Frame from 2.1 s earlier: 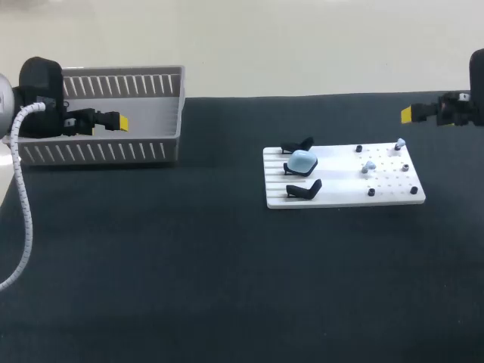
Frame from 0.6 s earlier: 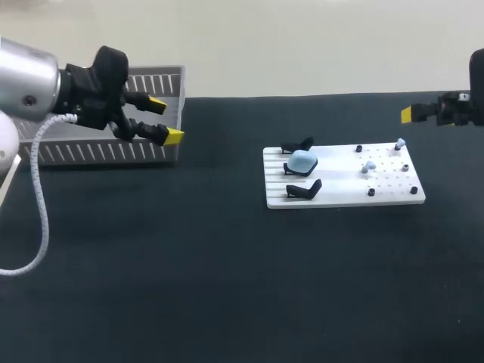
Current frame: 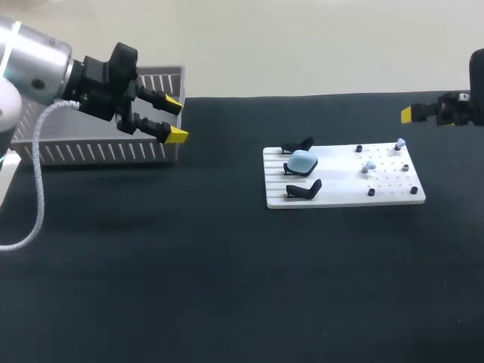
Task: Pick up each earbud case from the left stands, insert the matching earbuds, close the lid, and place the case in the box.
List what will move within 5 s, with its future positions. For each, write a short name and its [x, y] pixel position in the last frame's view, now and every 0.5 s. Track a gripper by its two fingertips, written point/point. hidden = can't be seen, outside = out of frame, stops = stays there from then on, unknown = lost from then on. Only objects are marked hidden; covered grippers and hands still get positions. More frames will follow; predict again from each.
robot's left gripper: [179, 111]/[184, 137] [198, 113]/[199, 145] [232, 120]/[229, 148] [248, 133]/[245, 163] [254, 141]/[251, 167] [267, 150]/[265, 167] [277, 155]/[274, 169] [283, 157]/[280, 170] [287, 158]/[284, 170] [291, 160]/[288, 171] [295, 160]/[292, 170]

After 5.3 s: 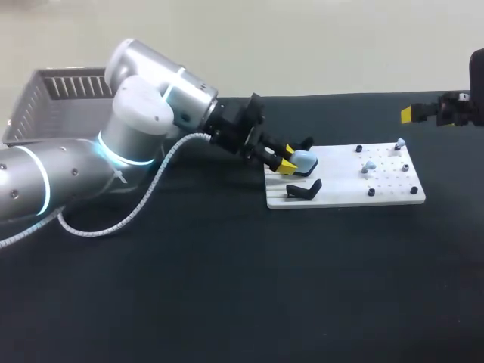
light blue earbud case: [302, 162] [301, 156] [300, 149] [293, 141] [282, 131] [270, 122] [274, 126] stops
robot's left gripper: [297, 161]/[294, 170] [299, 160]/[296, 169] [300, 157]/[298, 166] [284, 130]/[282, 139] [270, 121]/[268, 131] [267, 122]/[266, 132] [271, 126]/[269, 137] stops
robot's right gripper: [403, 120]/[436, 122] [403, 120]/[436, 122] [403, 120]/[436, 122] [403, 120]/[436, 122] [403, 120]/[436, 122] [403, 120]/[436, 122] [403, 120]/[436, 122] [386, 128]/[419, 127] [358, 146]/[388, 140] [316, 145]/[347, 137] [289, 143]/[322, 136]

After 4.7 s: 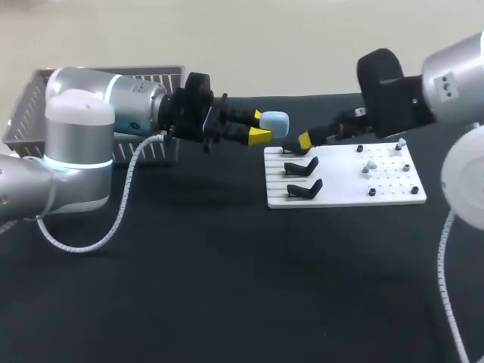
robot's right gripper: [303, 145]/[335, 137] [284, 142]/[316, 137] [279, 137]/[310, 133] [277, 132]/[309, 129] [278, 125]/[310, 122] [276, 133]/[309, 130] [277, 124]/[310, 121] [298, 122]/[331, 110] [352, 134]/[392, 121] [381, 140]/[421, 124] [389, 149]/[420, 135]

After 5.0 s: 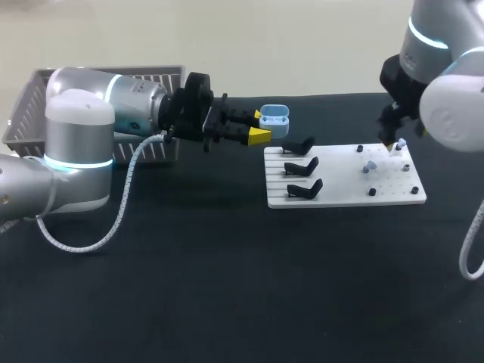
light blue earbud: [401, 143] [401, 143] [401, 143] [401, 143] [401, 143] [401, 143] [400, 139] [396, 135] [385, 135] [370, 136] [365, 133]
robot's right gripper: [389, 149]/[420, 135] [393, 149]/[411, 141] [394, 149]/[412, 141] [395, 147]/[410, 141] [396, 149]/[408, 144] [397, 150]/[407, 146] [396, 148]/[404, 145] [394, 135]/[402, 132] [374, 145]/[383, 143] [365, 142]/[374, 141] [359, 141]/[370, 139]

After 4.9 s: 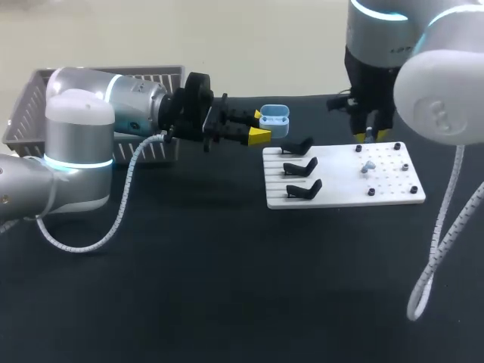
light blue earbud: [369, 135] [348, 125] [340, 117] [334, 114] [319, 113] [305, 111] [290, 109] [278, 110] [274, 113] [275, 116] [277, 117]
robot's right gripper: [364, 140]/[374, 138] [342, 130]/[353, 131] [334, 123]/[345, 124] [326, 117]/[336, 120] [302, 117]/[311, 120] [302, 115]/[311, 119] [289, 109]/[297, 113] [275, 112]/[283, 116] stops

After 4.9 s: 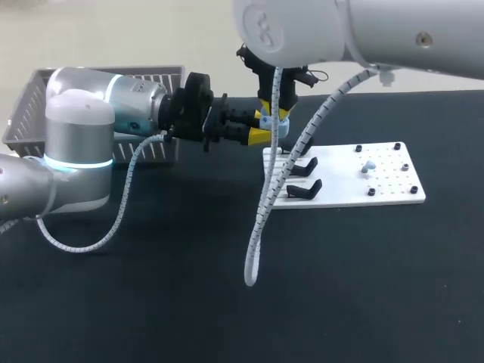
robot's right gripper: [275, 116]/[283, 120] [274, 117]/[282, 121] [260, 105]/[285, 118] [271, 94]/[320, 115] [321, 111]/[370, 135] [330, 104]/[379, 132] [339, 104]/[388, 131] [361, 122]/[412, 139] [361, 148]/[410, 157] [364, 155]/[388, 160] [363, 163]/[384, 168]

